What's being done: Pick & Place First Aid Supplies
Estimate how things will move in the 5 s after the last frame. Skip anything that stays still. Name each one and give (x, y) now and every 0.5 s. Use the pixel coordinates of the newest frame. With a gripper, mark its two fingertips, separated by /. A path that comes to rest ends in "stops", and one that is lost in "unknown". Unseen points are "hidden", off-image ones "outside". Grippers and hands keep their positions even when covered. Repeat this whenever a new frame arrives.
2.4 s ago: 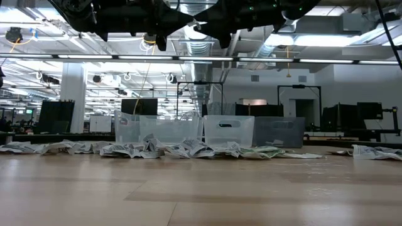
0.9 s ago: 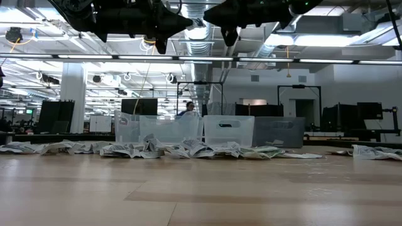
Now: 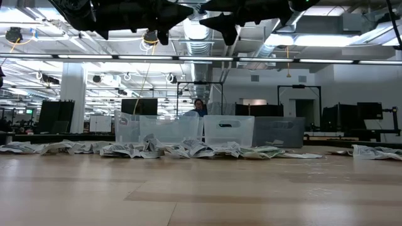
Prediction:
small translucent white packet: (199, 11) (205, 12) (205, 14) (203, 18) (201, 18) (210, 41) (220, 78) (224, 92) (226, 100) (227, 108) (226, 118)
robot's left gripper: (192, 11)/(192, 11) (200, 12)/(200, 11) (200, 12)/(199, 12) (199, 21)/(199, 21) (195, 29)/(195, 29) (188, 49)/(188, 48) (178, 22)/(178, 21) stops
robot's right gripper: (201, 7)/(199, 20) (199, 1)/(198, 10) (200, 6)/(200, 7) (201, 8)/(201, 9) (202, 13)/(202, 13) (208, 32)/(208, 32) (222, 72)/(222, 72) (224, 97)/(224, 97) (223, 100)/(223, 100) (226, 95)/(226, 95) (224, 109)/(224, 109)

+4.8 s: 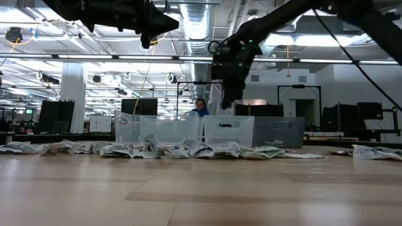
small translucent white packet: (225, 113) (229, 124) (229, 140) stops
robot's left gripper: (177, 25)/(178, 24) (177, 26)/(178, 24) (177, 26)/(177, 24) (176, 27)/(176, 26) (158, 13)/(158, 11) (146, 32)/(146, 30) (123, 78)/(123, 76) (95, 111)/(95, 111) (87, 133)/(89, 132) (81, 149)/(82, 150) (82, 142)/(82, 142)
robot's right gripper: (224, 108)/(224, 108) (227, 117)/(227, 117) (227, 119)/(227, 120) (227, 111)/(227, 111) (237, 50)/(237, 50) (264, 48)/(264, 48) (273, 80)/(273, 80) (271, 81)/(271, 81) (273, 82)/(273, 82) stops

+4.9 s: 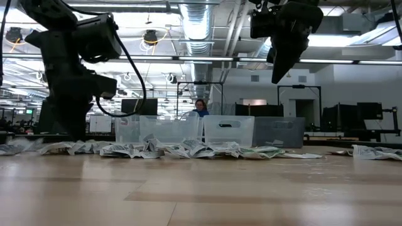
small packet with red print: (80, 144) (100, 115) (133, 102) (165, 89) (168, 107) (171, 126) (173, 141) stops
robot's left gripper: (81, 145)/(81, 145) (103, 112)/(103, 112) (159, 55)/(159, 55) (166, 87)/(166, 87) (171, 92)/(172, 92) (154, 73)/(156, 72) (140, 61)/(140, 56) (79, 87)/(76, 81) (40, 105)/(39, 100) (30, 129)/(26, 127) (33, 134)/(28, 133)
robot's right gripper: (274, 82)/(274, 82) (274, 82)/(274, 82) (272, 84)/(272, 84) (267, 92)/(267, 92) (267, 93)/(267, 93) (267, 92)/(267, 92) (259, 87)/(259, 87) (259, 84)/(259, 84) (256, 83)/(256, 83) stops

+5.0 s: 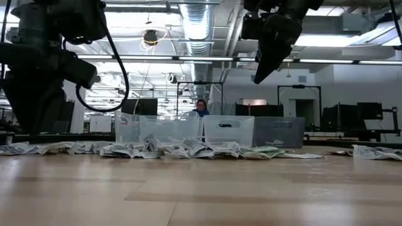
crumpled white printed packet: (14, 149) (15, 150) (14, 150) (12, 150) (11, 150) (10, 150) (10, 150) (10, 150) (11, 143) (32, 117) (90, 87)
robot's left gripper: (33, 134)/(28, 133) (30, 140)/(23, 139) (26, 147)/(19, 146) (20, 146)/(20, 146) (20, 142)/(20, 142) (6, 133)/(2, 132) (22, 144)/(9, 143) (19, 151)/(5, 151) (3, 149)/(2, 149) (28, 117)/(27, 116) (101, 88)/(101, 88)
robot's right gripper: (256, 82)/(256, 82) (256, 83)/(256, 83) (257, 83)/(257, 83) (257, 83)/(257, 83) (257, 83)/(257, 83) (257, 83)/(257, 83) (257, 83)/(257, 83) (257, 83)/(257, 83) (257, 83)/(257, 83) (256, 82)/(256, 82) (243, 77)/(243, 77)

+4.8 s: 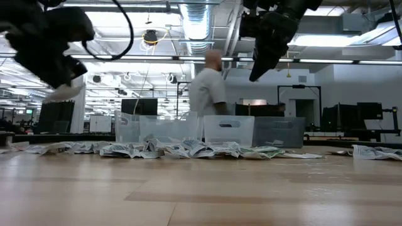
crumpled white printed packet: (63, 94) (131, 75) (142, 86) (154, 96) (162, 111) (164, 132) (165, 141) stops
robot's left gripper: (73, 96)/(73, 95) (132, 78)/(132, 78) (159, 84)/(159, 84) (158, 100)/(159, 100) (156, 103)/(156, 104) (156, 104)/(157, 104) (157, 73)/(158, 73) (141, 68)/(141, 68) (129, 71)/(128, 70) (121, 67)/(119, 66) (118, 69)/(116, 67)
robot's right gripper: (251, 80)/(251, 80) (232, 80)/(232, 80) (232, 92)/(232, 92) (235, 95)/(235, 95) (235, 95)/(235, 95) (235, 94)/(235, 94) (236, 94)/(236, 94) (275, 86)/(275, 86) (284, 86)/(284, 86) (284, 93)/(284, 93) (272, 99)/(263, 101)

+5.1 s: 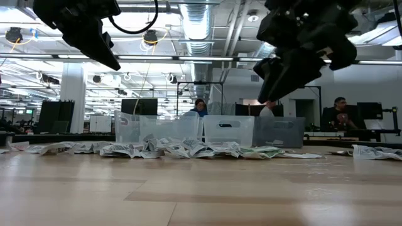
flat beige bandage packet: (269, 149) (269, 149) (269, 148) (269, 141) (267, 149) (267, 149) (267, 149) (268, 149) (280, 148) (253, 95) (242, 66)
robot's right gripper: (269, 101)/(260, 102) (279, 126)/(271, 124) (284, 164)/(274, 158) (281, 136)/(280, 136) (256, 88)/(256, 88) (262, 113)/(260, 112) (276, 153)/(267, 148) (280, 160)/(276, 158) (279, 145)/(279, 145) (251, 88)/(251, 88) (244, 61)/(244, 61)

